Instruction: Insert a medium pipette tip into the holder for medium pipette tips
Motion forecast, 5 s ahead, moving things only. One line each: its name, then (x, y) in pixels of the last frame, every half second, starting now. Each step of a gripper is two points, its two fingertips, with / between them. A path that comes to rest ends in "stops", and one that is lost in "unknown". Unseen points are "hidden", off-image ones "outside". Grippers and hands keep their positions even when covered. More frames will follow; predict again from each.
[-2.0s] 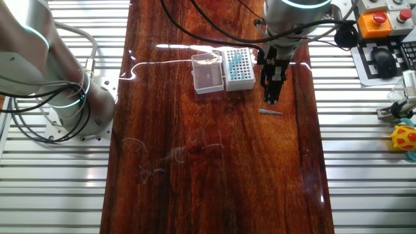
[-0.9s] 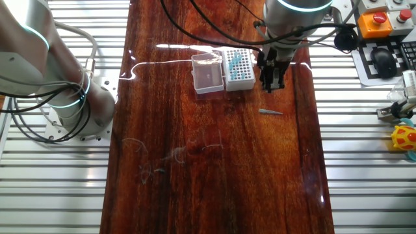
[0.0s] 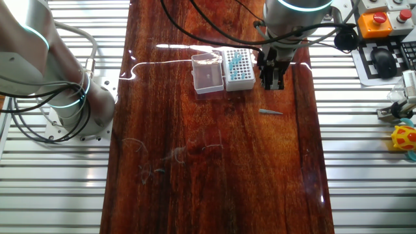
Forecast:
gripper: (265, 85)/(265, 85) (264, 86)/(264, 86) (262, 86)/(262, 86) (260, 87)/(260, 87) (271, 96)/(271, 96) (274, 98)/(274, 98) (275, 98)/(275, 98) (279, 96)/(279, 101) (281, 100)/(282, 106) (280, 100)/(281, 106) (270, 103)/(270, 109)

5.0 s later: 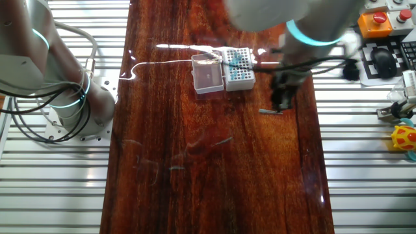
gripper: (270, 103)/(270, 109) (264, 102)/(264, 108) (263, 102)/(263, 108) (262, 102)/(262, 107) (262, 102)/(261, 108) (262, 103)/(262, 109) (262, 105)/(262, 110) (261, 106)/(261, 112) (260, 106)/(260, 112) (261, 107)/(260, 113) (260, 110)/(260, 110)

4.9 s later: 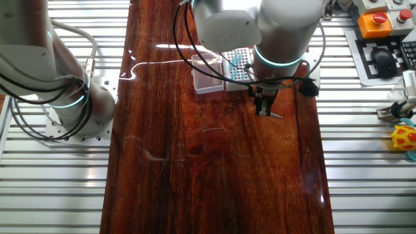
light blue pipette tip: (270, 114) (270, 114) (270, 114) (270, 113) (270, 111) (269, 105) hidden hidden hidden hidden hidden
gripper: (260, 110)/(260, 110) (260, 109)/(260, 109) (262, 108)/(261, 113) (261, 108)/(261, 114) (261, 109)/(261, 111) (258, 102)/(258, 103) (258, 101)/(259, 103) (258, 101)/(258, 102) (257, 100)/(257, 102) (246, 92)/(246, 93) (238, 86)/(239, 88)

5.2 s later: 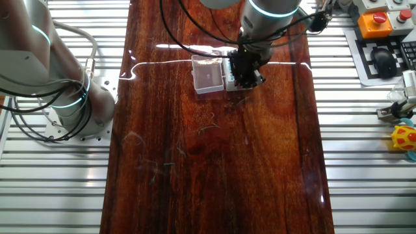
gripper: (238, 86)/(239, 88) (237, 87)/(238, 88) (237, 87)/(239, 88) (237, 87)/(238, 88) (237, 87)/(239, 88) (238, 83)/(240, 84) (238, 80)/(239, 81) (236, 76)/(237, 77) stops

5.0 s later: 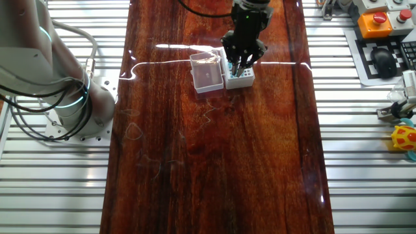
gripper: (236, 75)/(238, 75) (236, 72)/(238, 72) (234, 71)/(236, 71) (235, 66)/(237, 67) (236, 65)/(238, 66) (237, 65)/(239, 65) (237, 67)/(239, 67) stops

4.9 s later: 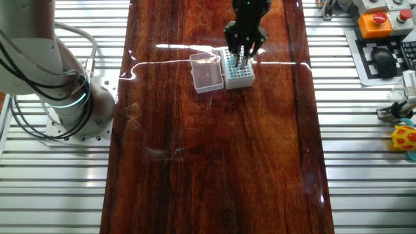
gripper: (237, 67)/(242, 68) (230, 66)/(246, 71) (227, 69)/(239, 74) (227, 72)/(233, 75) (225, 72)/(230, 76) (224, 73)/(228, 76) (226, 74)/(226, 74) (226, 72)/(226, 72) (227, 72)/(227, 72) (225, 69)/(229, 74) (226, 68)/(231, 73)

